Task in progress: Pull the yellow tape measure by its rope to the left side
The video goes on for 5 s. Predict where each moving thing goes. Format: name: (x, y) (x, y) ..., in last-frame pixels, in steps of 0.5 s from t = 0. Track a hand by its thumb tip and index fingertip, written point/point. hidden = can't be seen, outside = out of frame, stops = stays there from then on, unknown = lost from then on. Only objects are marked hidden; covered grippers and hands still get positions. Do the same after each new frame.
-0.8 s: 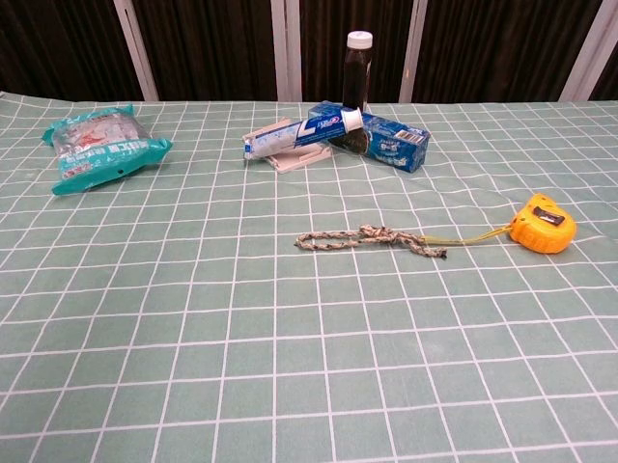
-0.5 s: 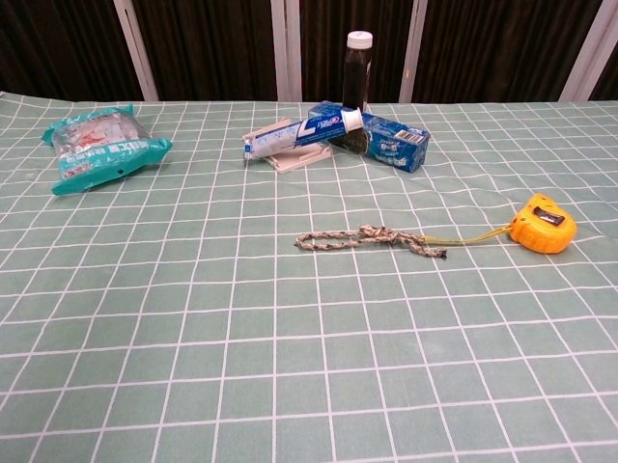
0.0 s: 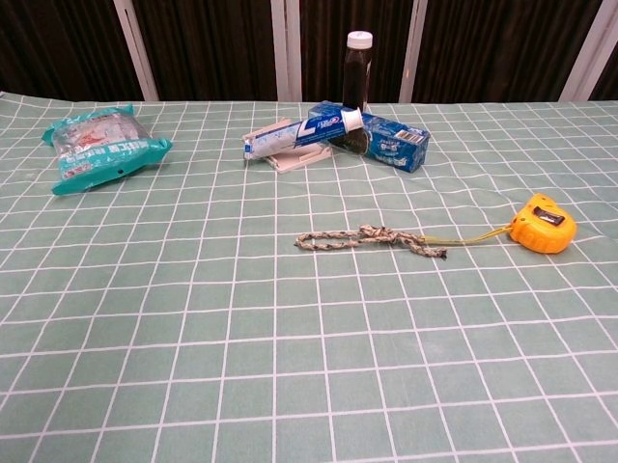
yellow tape measure: (543, 224) (543, 224) (543, 224) (543, 224) (543, 224) (543, 224) (543, 224) (543, 224) (543, 224) (506, 224) (396, 224)
braided beige rope: (371, 238) (371, 238) (371, 238) (371, 238) (371, 238) (371, 238) (371, 238) (371, 238) (370, 236) (333, 201) (216, 166)
five-fingered robot hand: outside outside (117, 202)/(172, 142) (208, 208)/(238, 174) (267, 223)/(282, 205) (307, 245)/(319, 230) (309, 255)/(318, 240) (311, 251)/(317, 242) (308, 239)/(313, 233) (268, 190)/(273, 184) (149, 142)/(154, 134)

